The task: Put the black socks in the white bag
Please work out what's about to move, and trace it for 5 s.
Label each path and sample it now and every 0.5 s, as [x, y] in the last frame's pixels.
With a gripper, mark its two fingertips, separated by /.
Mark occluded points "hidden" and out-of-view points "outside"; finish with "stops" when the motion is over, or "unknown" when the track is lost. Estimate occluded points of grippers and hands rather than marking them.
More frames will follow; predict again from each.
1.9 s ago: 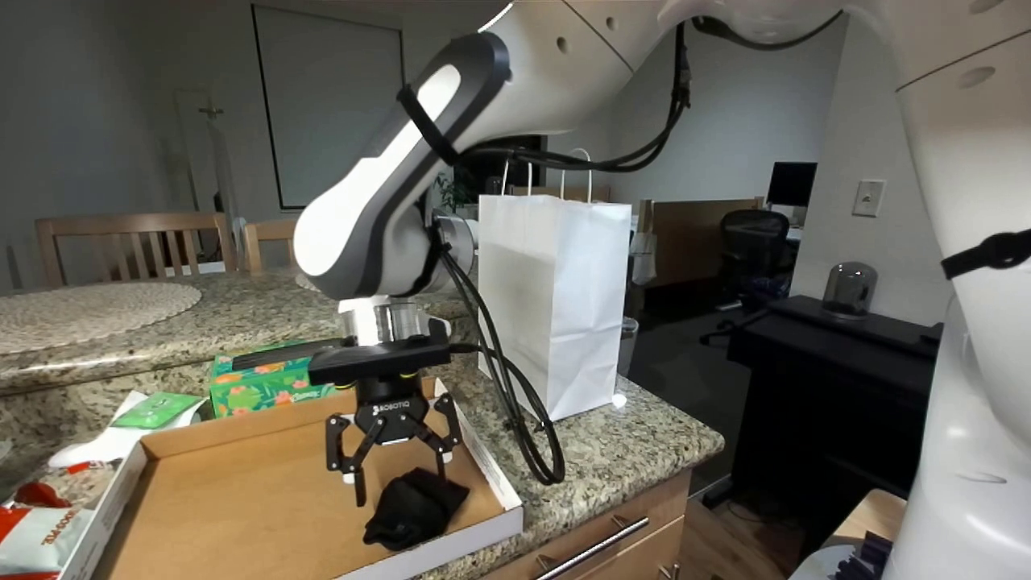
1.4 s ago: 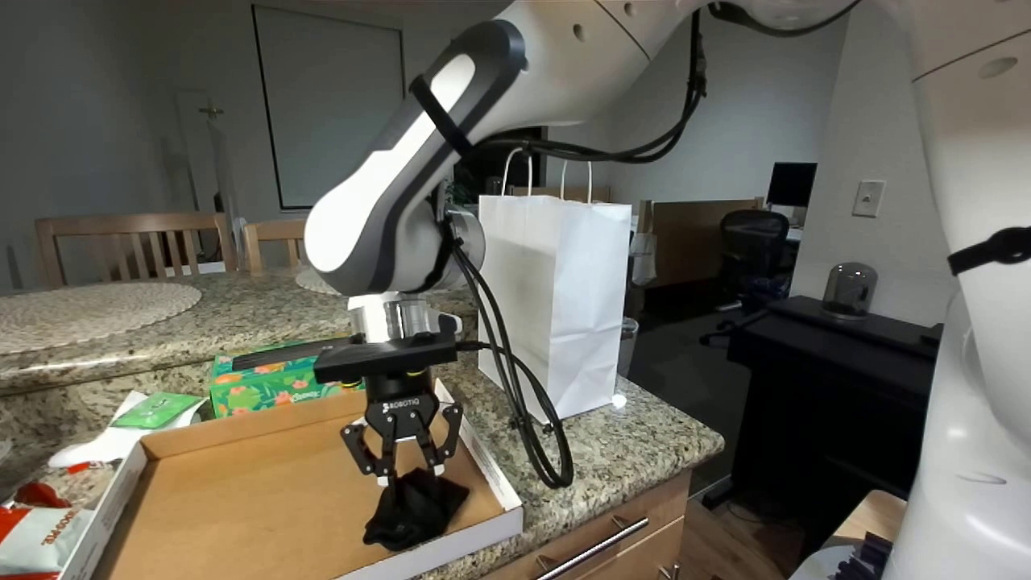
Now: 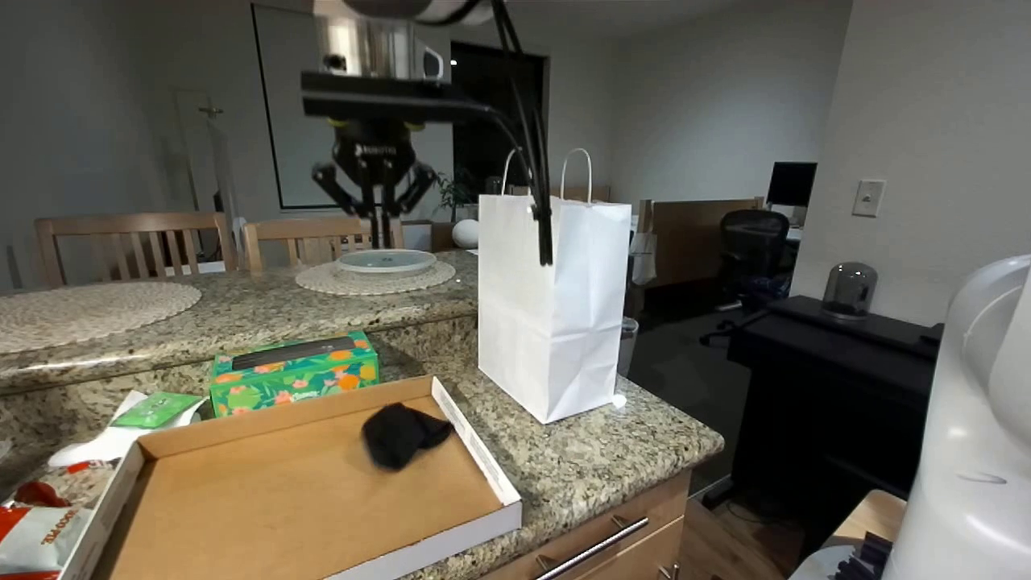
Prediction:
black sock: [401, 435] [397, 437] [395, 438] [395, 438] [395, 438] [395, 439] [395, 441] [398, 444] [401, 450] [402, 459] [403, 464]
gripper: [387, 250]/[379, 250] [400, 78]/[385, 76] [425, 193]/[380, 195] [397, 343]/[330, 354] [402, 405]/[335, 420] [424, 423]/[362, 440] [425, 446]/[375, 460] [415, 449]/[394, 455] [403, 409]/[395, 411] [395, 236]/[387, 237] [434, 147]/[415, 147]

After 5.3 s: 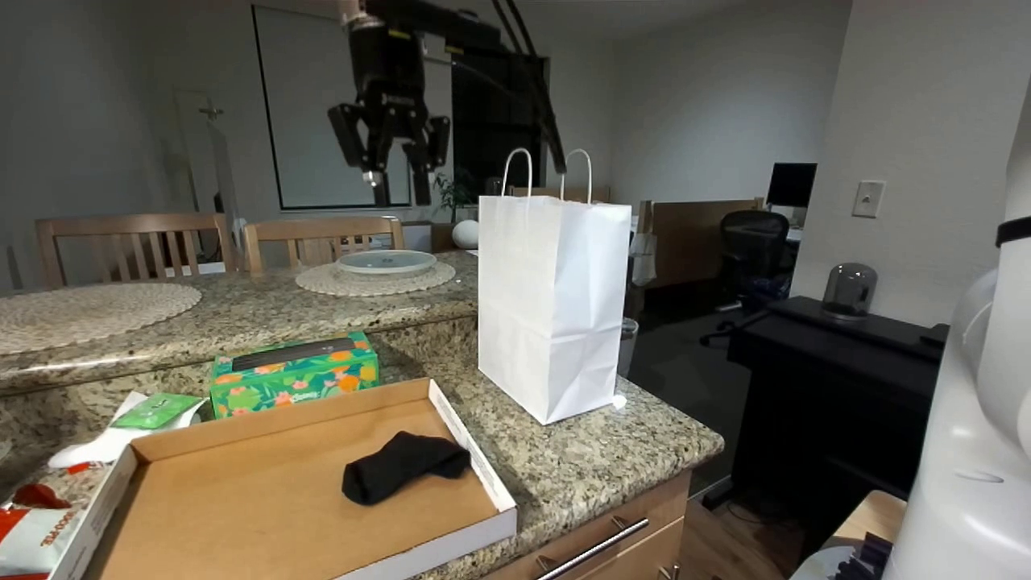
black sock: [403, 464] [403, 464] [403, 464] [403, 464] [403, 464] [403, 464] [401, 467] [406, 465] [404, 456] [374, 311] [382, 118]
gripper: [424, 203]/[389, 205] [375, 327]/[303, 335] [391, 423]/[319, 439] [416, 427]/[348, 441] [445, 448]/[378, 464] [449, 465]/[383, 482] [433, 473]/[395, 483] [423, 478]/[413, 481] [420, 458]/[410, 460] [388, 316]/[378, 319] [402, 125]/[391, 125]

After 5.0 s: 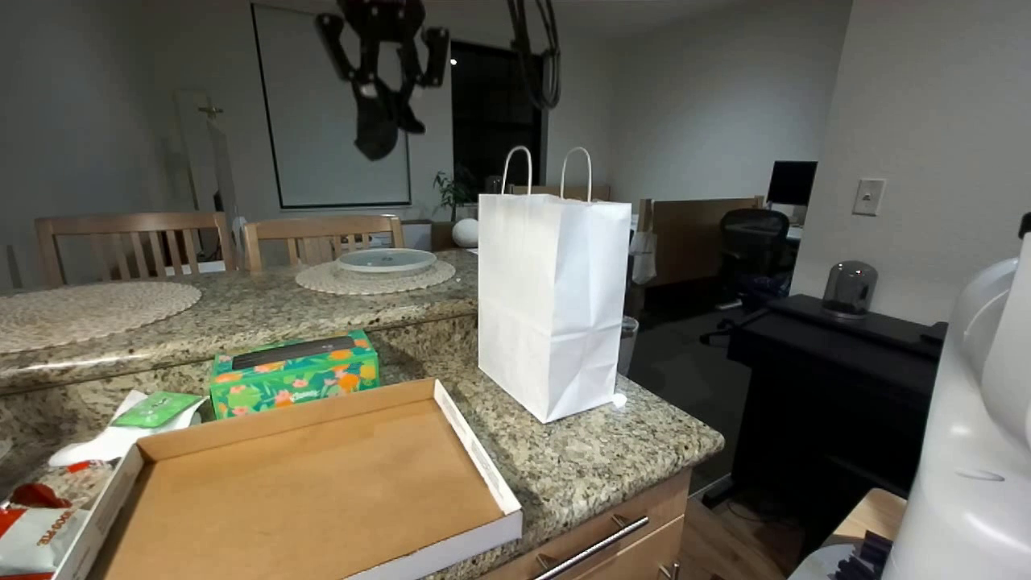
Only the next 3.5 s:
black sock: [382, 118] [492, 26] [556, 121] [548, 192] hidden hidden hidden hidden
gripper: [402, 125]/[391, 125] [511, 37]/[502, 36] [569, 123]/[562, 123] [562, 193]/[548, 193] [549, 152]/[508, 140] [478, 48]/[401, 14] [390, 115]/[281, 94] [376, 173]/[272, 161]

